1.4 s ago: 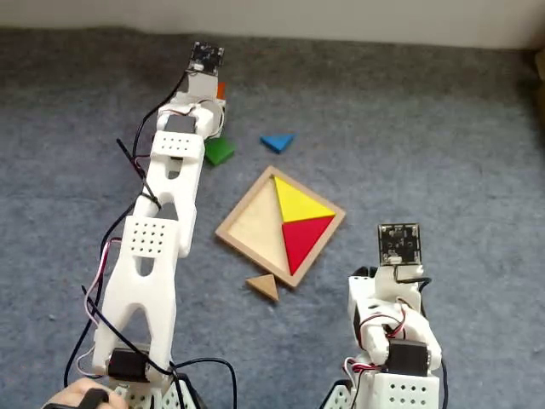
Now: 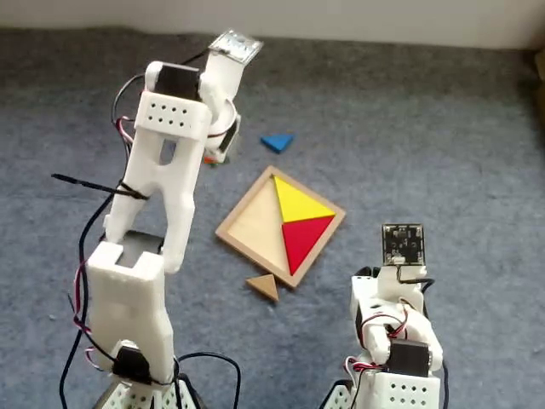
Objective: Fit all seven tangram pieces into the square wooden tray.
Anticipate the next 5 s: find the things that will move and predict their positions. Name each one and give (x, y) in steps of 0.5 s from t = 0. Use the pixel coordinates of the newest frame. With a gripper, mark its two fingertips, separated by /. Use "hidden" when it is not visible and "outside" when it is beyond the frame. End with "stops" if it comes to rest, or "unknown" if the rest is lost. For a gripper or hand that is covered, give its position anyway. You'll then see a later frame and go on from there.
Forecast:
orange parallelogram: (209, 152) (216, 183) (222, 214) (226, 232) (221, 229) (215, 225) stops
left gripper: (201, 149)/(216, 156) (207, 178)/(224, 187) (213, 207)/(232, 219) (217, 225)/(239, 238) (214, 222)/(236, 235) (207, 218)/(229, 230) (208, 218)/(230, 231) (208, 218)/(231, 231) (210, 215)/(232, 227) (208, 213)/(229, 222) (207, 215)/(228, 223)

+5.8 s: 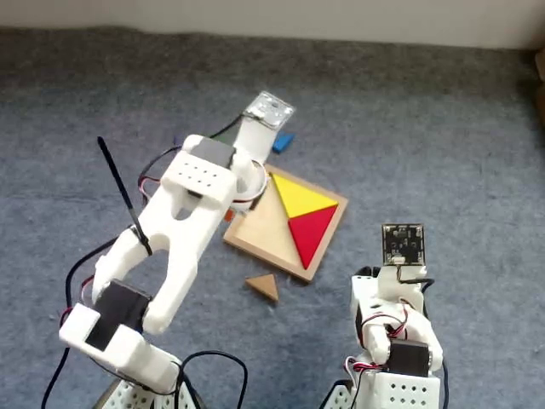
orange parallelogram: (233, 205) hidden (274, 225) (263, 222) (262, 213) (266, 202) (267, 196) (266, 194) stops
left gripper: (224, 200)/(243, 210) (256, 211)/(274, 222) (263, 218)/(282, 229) (253, 216)/(272, 226) (253, 208)/(272, 216) (256, 199)/(276, 206) (255, 193)/(282, 200) (250, 197)/(273, 206) (243, 246)/(264, 264) (248, 275)/(266, 297) (258, 280)/(272, 302)

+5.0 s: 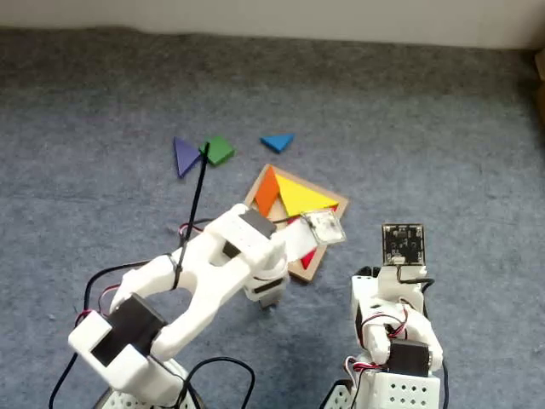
small brown triangle: hidden (278, 278) (272, 282) hidden hidden hidden hidden hidden (250, 221) stops
left gripper: (258, 280)/(272, 302) (267, 268)/(280, 285) (267, 268)/(284, 282) (263, 272)/(281, 291) (264, 270)/(278, 288) (263, 256)/(278, 273) (251, 226)/(268, 240) (244, 211)/(263, 224) (240, 212)/(262, 226) (218, 199)/(241, 212) (216, 206)/(238, 218)

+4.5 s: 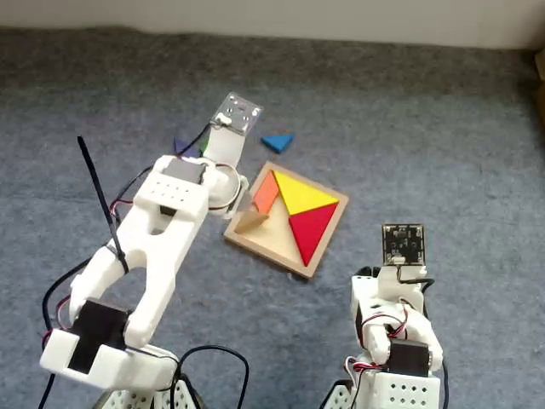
small brown triangle: (250, 222) (250, 222) (250, 222) (255, 223) (278, 249) (279, 249) (288, 252) stops
left gripper: (218, 199)/(241, 212) (216, 206)/(238, 218) (214, 212)/(234, 224) (234, 219)/(247, 228) (258, 239)/(268, 246) (260, 239)/(269, 247) (276, 248)/(285, 256) (255, 207)/(266, 215) (259, 162)/(271, 168) (260, 152)/(272, 158) (218, 130)/(236, 135)

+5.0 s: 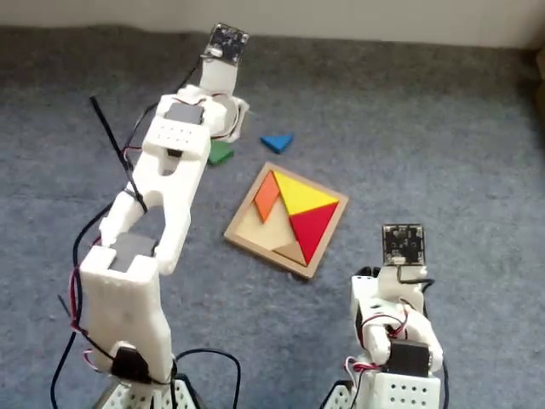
green square: (217, 151) (217, 151) (220, 151) (216, 158) (208, 169) (199, 177) (194, 180) (195, 182) (197, 189) (224, 202) (263, 227)
purple triangle: hidden (186, 156) (186, 156) (182, 157) (177, 159) (172, 161) (169, 163) hidden (168, 163) stops
left gripper: (218, 130)/(236, 135) (218, 136)/(240, 141) (217, 142)/(242, 149) (209, 151)/(235, 157) (196, 162)/(224, 167) (186, 168)/(216, 174) (182, 171)/(214, 185) (182, 176)/(209, 199) (187, 179)/(209, 204) (215, 193)/(234, 218) (255, 218)/(271, 243)

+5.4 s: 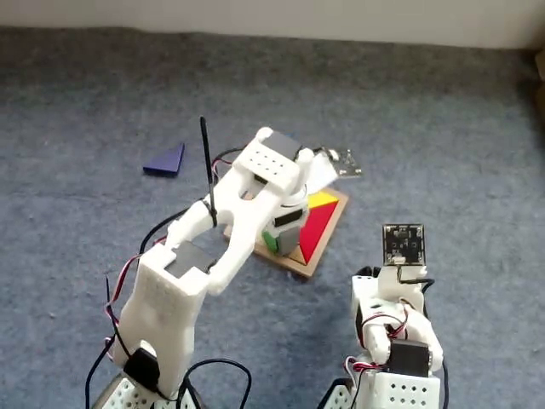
left gripper: (269, 228)/(285, 254) (266, 216)/(279, 238) (260, 213)/(270, 230) (267, 208)/(276, 223) (257, 190)/(267, 200) (242, 195)/(251, 201) (227, 193)/(235, 197) (213, 192)/(218, 193) (207, 189)/(212, 190) stops
right gripper: (366, 268)/(373, 268) (366, 268)/(373, 268) (366, 268)/(373, 268) (366, 268)/(373, 268) (366, 268)/(373, 268) (365, 260)/(372, 260) (360, 219)/(367, 218) (355, 177)/(363, 176) (319, 139)/(327, 136) (310, 142)/(318, 138) (303, 143)/(311, 139)

